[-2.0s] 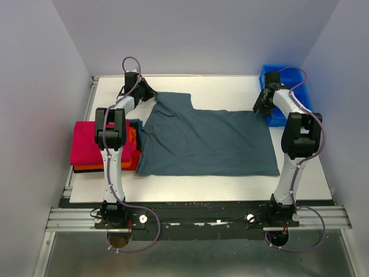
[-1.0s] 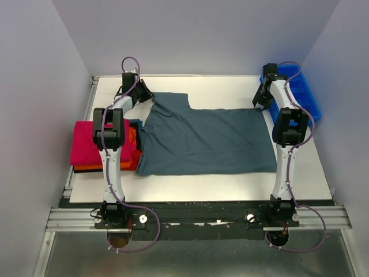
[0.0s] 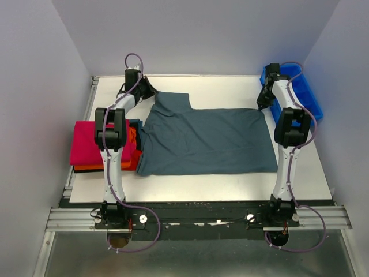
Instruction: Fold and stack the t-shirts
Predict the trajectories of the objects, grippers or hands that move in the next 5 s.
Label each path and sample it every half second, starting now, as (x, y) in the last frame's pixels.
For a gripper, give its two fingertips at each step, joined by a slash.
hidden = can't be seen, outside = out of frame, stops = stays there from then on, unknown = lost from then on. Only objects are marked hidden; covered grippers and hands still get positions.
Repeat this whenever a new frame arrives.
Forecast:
teal t-shirt: (203, 138) (204, 137) (204, 137) (204, 138) (205, 143) (205, 145) (206, 146) (207, 148) stops
robot's left gripper: (157, 92)/(157, 92) (165, 82)/(165, 82) (165, 96)/(165, 96) (162, 93)/(162, 93) (159, 102)/(159, 102) (155, 103)/(155, 103) (157, 132)/(157, 132) (155, 156)/(157, 155) (153, 146)/(161, 145) (147, 126)/(153, 123) (149, 134)/(156, 131)
robot's right gripper: (261, 109)/(261, 109) (265, 102)/(265, 102) (266, 109)/(266, 109) (267, 112)/(267, 112) (272, 120)/(272, 120) (272, 120)/(272, 120) (270, 132)/(270, 132) (269, 136)/(275, 141) (229, 126)/(237, 128) (180, 122)/(186, 122) (172, 131)/(175, 131)

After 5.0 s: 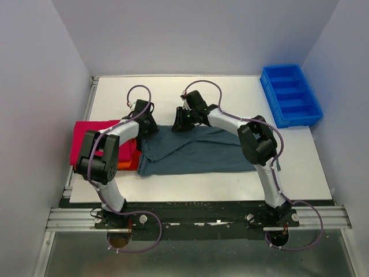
teal t-shirt: (208, 149) (208, 149) (208, 150) (208, 150) (208, 150) (208, 150) (208, 150) (203, 154) (198, 152) stops
robot's left gripper: (149, 134)/(156, 131) (148, 135)/(155, 131) (148, 135)/(155, 131) (148, 133)/(156, 129) (150, 139)/(157, 136) (151, 146)/(151, 146) (157, 145)/(157, 145) (174, 116)/(174, 116) (184, 101)/(184, 101) (176, 103)/(178, 103) (167, 125)/(167, 125)
robot's right gripper: (172, 131)/(176, 131) (177, 135)/(177, 135) (193, 151)/(193, 151) (196, 155)/(205, 155) (184, 154)/(187, 154) (228, 157)/(228, 157) (247, 168)/(247, 168) (209, 179)/(209, 179) (193, 149)/(193, 149) (208, 123)/(208, 123) (198, 120)/(198, 120)

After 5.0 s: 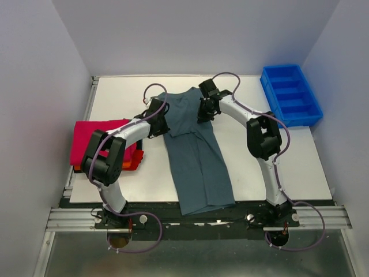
teal t-shirt: (196, 150) (195, 148) (193, 145) (193, 145) (193, 145) (192, 146) (191, 146) (190, 146) (190, 146) (190, 146) (192, 143)
robot's left gripper: (165, 131)/(165, 131) (172, 122)/(172, 122) (168, 127)/(170, 126) (183, 111)/(187, 110) (192, 106)/(195, 106) (190, 106)/(193, 105) (190, 105)/(193, 104) (189, 106)/(192, 105) (179, 105)/(186, 102) (162, 144)/(169, 142) (161, 152)/(167, 150)
robot's right gripper: (199, 122)/(199, 122) (208, 124)/(208, 124) (213, 125)/(214, 126) (197, 170)/(202, 170) (184, 191)/(190, 190) (192, 195)/(194, 195) (188, 199)/(188, 199) (187, 194)/(196, 194) (216, 180)/(216, 180) (214, 175)/(214, 175) (213, 169)/(213, 169)

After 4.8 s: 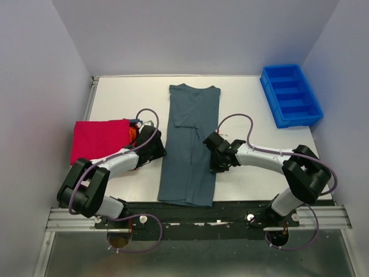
teal t-shirt: (190, 146) (195, 137) (197, 132) (197, 132) (197, 132) (197, 134) (196, 133) (196, 125) (195, 118) (195, 115) (195, 114)
robot's left gripper: (160, 154)/(166, 152) (170, 141)/(174, 139) (172, 134)/(178, 131) (165, 160)/(178, 157) (171, 181)/(181, 178) (175, 182)/(180, 181) (174, 184)/(174, 184) (177, 169)/(177, 169) (173, 131)/(173, 131) (174, 117)/(174, 117) (174, 113)/(174, 113)
robot's right gripper: (213, 171)/(213, 171) (214, 157)/(214, 157) (219, 147)/(224, 148) (229, 176)/(236, 178) (226, 176)/(230, 177) (226, 181)/(226, 181) (226, 182)/(226, 182) (225, 165)/(225, 165) (220, 131)/(220, 131) (220, 119)/(220, 119) (218, 113)/(218, 113)

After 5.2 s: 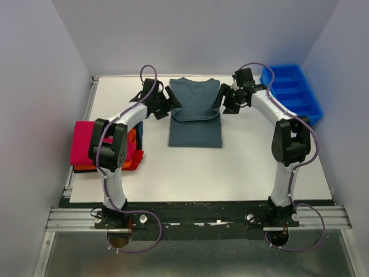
teal t-shirt: (195, 114) (195, 114) (195, 114) (195, 114) (196, 115) (197, 124) (198, 125) (197, 120) stops
robot's left gripper: (168, 114)/(181, 106) (166, 139)/(177, 133) (166, 145)/(174, 141) (167, 145)/(173, 143) (172, 143)/(172, 143) (172, 151)/(172, 151) (170, 132)/(170, 132) (170, 103)/(170, 103) (162, 105)/(174, 99) (164, 110)/(175, 105) (167, 109)/(176, 104)
robot's right gripper: (212, 108)/(223, 113) (220, 136)/(226, 139) (218, 144)/(221, 145) (217, 145)/(221, 146) (219, 148)/(219, 148) (226, 152)/(226, 152) (230, 129)/(230, 129) (226, 104)/(226, 104) (224, 108)/(233, 112) (219, 107)/(227, 111) (219, 109)/(221, 110)

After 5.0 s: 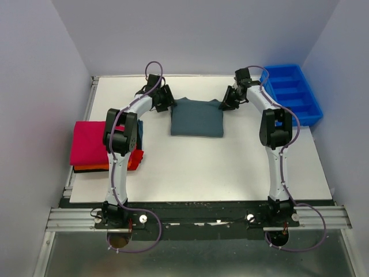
teal t-shirt: (197, 118) (197, 118) (193, 115) (175, 104) (132, 117) (104, 142) stops
robot's left gripper: (167, 109)/(176, 105) (170, 108)/(175, 105) (175, 107)/(175, 107) (153, 88)/(153, 88) (94, 104)/(94, 104) (57, 135)/(57, 135) (64, 129)/(64, 129) (63, 126)/(78, 112) (79, 130)/(92, 115) (144, 129)/(160, 122) (168, 143)/(185, 144)
robot's right gripper: (219, 109)/(221, 110) (219, 110)/(219, 110) (219, 112)/(219, 112) (208, 100)/(208, 100) (167, 113)/(167, 113) (129, 130)/(129, 130) (128, 124)/(128, 124) (132, 121)/(143, 120) (131, 134)/(140, 129) (197, 132)/(208, 127) (231, 147)/(245, 144)

